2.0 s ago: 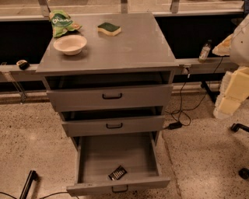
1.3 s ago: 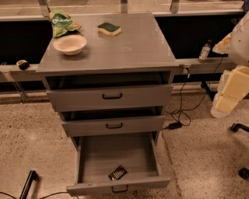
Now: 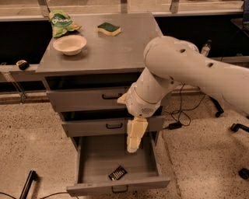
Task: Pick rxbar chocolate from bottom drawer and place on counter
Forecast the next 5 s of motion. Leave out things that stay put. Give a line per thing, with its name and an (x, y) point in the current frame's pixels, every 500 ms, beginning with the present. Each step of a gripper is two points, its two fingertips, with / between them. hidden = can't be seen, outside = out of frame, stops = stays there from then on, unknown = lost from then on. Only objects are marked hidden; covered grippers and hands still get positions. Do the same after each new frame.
robot gripper: (118, 101)/(131, 151) (110, 108)/(124, 151) (107, 117)/(122, 156) (107, 122)/(121, 159) (109, 135)/(122, 169) (109, 136)/(124, 171) (110, 138)/(125, 172) (113, 145)/(129, 175) (115, 150)/(132, 177) (115, 152)/(130, 177) (113, 155)/(125, 173)

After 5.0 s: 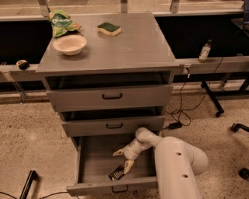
black rxbar chocolate bar: (118, 173) (118, 173) (118, 173) (118, 173) (117, 173) (117, 171) (121, 166) (129, 157) (135, 155) (141, 153) (144, 143)
robot gripper: (113, 155)/(125, 173) (112, 158)/(124, 174) (111, 161)/(124, 177) (110, 164)/(124, 179) (111, 167)/(121, 178) (114, 167)/(120, 176) (117, 161)/(122, 171) (125, 152)/(129, 162) (131, 149)/(135, 161) (138, 147)/(140, 159) (140, 137)/(142, 149)

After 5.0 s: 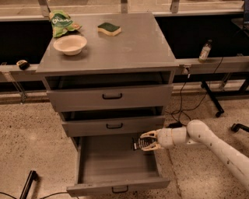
black rxbar chocolate bar: (144, 143) (144, 132) (147, 112) (153, 88) (156, 68) (156, 52) (149, 44) (142, 42) (137, 42) (135, 51) (136, 54)
robot gripper: (140, 137)/(142, 149) (141, 125)/(143, 139) (145, 105)/(147, 118) (150, 81)/(153, 95) (154, 61)/(157, 75) (154, 44)/(155, 59) (148, 35)/(147, 49) (142, 34)/(140, 48) (137, 35)/(135, 47) (136, 35)/(132, 54) (140, 26)/(134, 63)

